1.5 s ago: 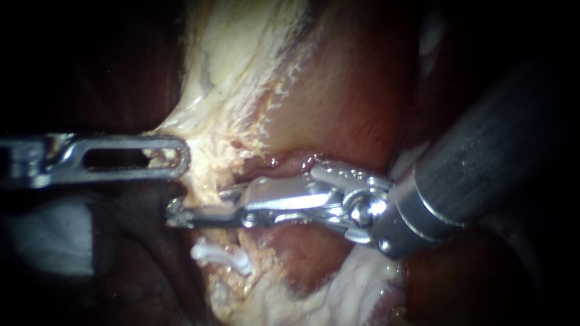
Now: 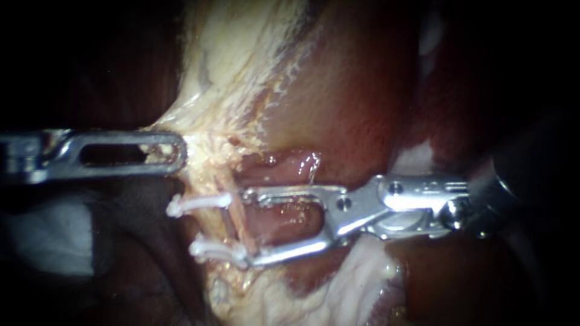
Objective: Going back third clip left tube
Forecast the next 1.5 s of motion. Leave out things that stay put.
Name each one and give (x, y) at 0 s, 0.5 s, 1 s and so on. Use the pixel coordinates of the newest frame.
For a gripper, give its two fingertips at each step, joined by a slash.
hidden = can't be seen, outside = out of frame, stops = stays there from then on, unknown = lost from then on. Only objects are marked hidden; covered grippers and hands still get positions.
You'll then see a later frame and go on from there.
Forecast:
white surgical clip: (199, 203) (200, 203) (218, 205) (246, 209)
pale gallbladder with tubes: (230, 95) (230, 95) (241, 96) (258, 98)
pair of white surgical clips: (219, 251) (219, 251) (231, 254) (248, 258)
left gripper: (185, 152)/(181, 158) (186, 152)/(182, 158) (209, 156)/(205, 162) (242, 163)/(238, 168)
right gripper: (245, 194)/(245, 262) (322, 175)/(328, 250) (361, 158)/(368, 237) (362, 158)/(370, 235)

